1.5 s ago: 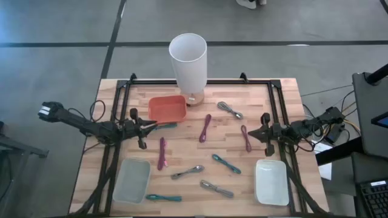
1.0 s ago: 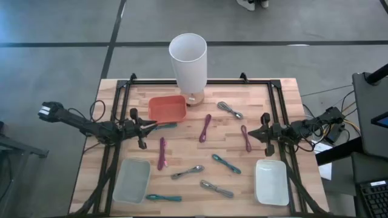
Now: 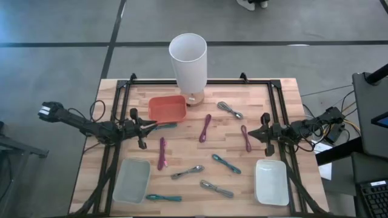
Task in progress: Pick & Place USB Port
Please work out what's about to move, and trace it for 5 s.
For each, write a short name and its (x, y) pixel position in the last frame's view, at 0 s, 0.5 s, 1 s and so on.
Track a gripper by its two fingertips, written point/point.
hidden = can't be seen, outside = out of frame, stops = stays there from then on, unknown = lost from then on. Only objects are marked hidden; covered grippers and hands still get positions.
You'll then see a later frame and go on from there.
robot's right gripper: (248, 134)/(248, 134) (248, 134)/(248, 134) (248, 134)/(248, 134) (248, 134)/(248, 134) (248, 134)/(248, 134) (248, 133)/(248, 133) (248, 125)/(248, 125) (252, 120)/(252, 119) (247, 121)/(247, 121) (238, 122)/(238, 122) (234, 125)/(234, 123)

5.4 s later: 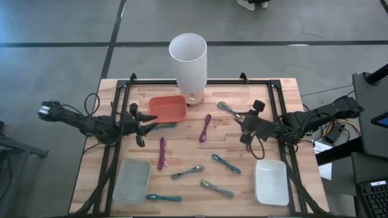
purple coiled USB cable with pink tag: (162, 154) (162, 154) (162, 154) (162, 154) (161, 153) (159, 151) (163, 147) (162, 149) (153, 163) (138, 176) (134, 183)
robot's left gripper: (157, 116)/(159, 122) (159, 120)/(162, 125) (162, 137)/(165, 141) (161, 140)/(164, 144) (160, 141)/(164, 144) (163, 143)/(164, 143) (173, 140)/(173, 140) (171, 139)/(171, 139) (161, 153)/(161, 153) (144, 164)/(144, 164) (141, 171)/(141, 171)
robot's right gripper: (235, 119)/(237, 114) (238, 119)/(241, 113) (237, 122)/(240, 116) (236, 123)/(239, 117) (236, 123)/(239, 117) (236, 122)/(239, 117) (236, 122)/(239, 117) (236, 122)/(239, 116) (236, 122)/(239, 116) (235, 122)/(238, 116) (229, 114)/(232, 108)

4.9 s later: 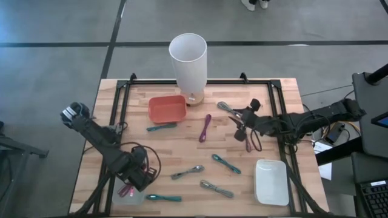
robot's left gripper: (141, 170)/(141, 170) (139, 169)/(139, 169) (139, 168)/(140, 168) (139, 169)/(142, 170) (144, 162)/(147, 163) (158, 147)/(160, 148) (158, 139)/(161, 141) (159, 135)/(161, 136) stops
robot's right gripper: (229, 116)/(232, 110) (228, 105)/(232, 99) (228, 103)/(233, 98) (228, 103)/(233, 98) (227, 105)/(231, 100) (223, 110)/(226, 105) (219, 114)/(223, 110) (208, 118)/(212, 114) (206, 117)/(210, 114) (206, 117)/(208, 115) (200, 116)/(200, 116)

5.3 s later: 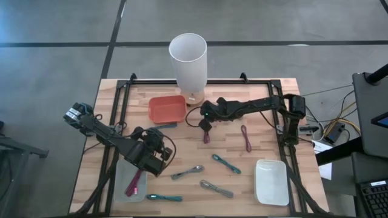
purple coiled USB cable: (207, 130) (207, 130) (207, 129) (211, 128) (213, 127) (215, 123) (211, 125) (199, 127) (192, 127) stops
robot's left gripper: (161, 135)/(163, 137) (161, 135)/(164, 137) (162, 135)/(164, 137) (162, 135)/(164, 137) (162, 136)/(164, 137) (161, 128)/(163, 130) (185, 138)/(186, 141) (192, 131)/(193, 134) (190, 128)/(191, 131) (190, 123)/(193, 130) (192, 123)/(193, 126)
robot's right gripper: (207, 115)/(208, 114) (208, 117)/(212, 115) (206, 119)/(210, 116) (207, 118)/(207, 118) (201, 118)/(201, 118) (209, 115)/(209, 115) (207, 116)/(207, 116) (192, 118)/(192, 118) (186, 119)/(186, 119) stops

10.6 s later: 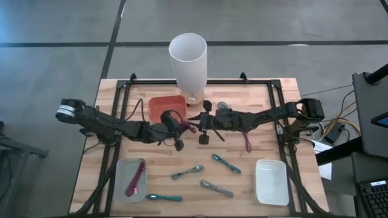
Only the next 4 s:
purple coiled USB cable: (187, 127) (176, 130) (164, 137) (147, 157) (136, 172) (133, 175) (132, 178) (131, 180) (131, 181)
robot's left gripper: (189, 126)/(189, 127) (186, 127)/(187, 127) (164, 136)/(165, 136) (152, 159)/(153, 159) (135, 170)/(135, 170) (131, 176)/(132, 177) (131, 178)/(133, 180) (152, 164)/(153, 167) (159, 146)/(160, 150)
robot's right gripper: (187, 122)/(188, 119) (188, 126)/(189, 120) (188, 127)/(189, 121) (188, 127)/(189, 121) (189, 127)/(189, 122) (189, 127)/(189, 122) (189, 128)/(189, 122) (191, 129)/(192, 123) (223, 128)/(226, 124)

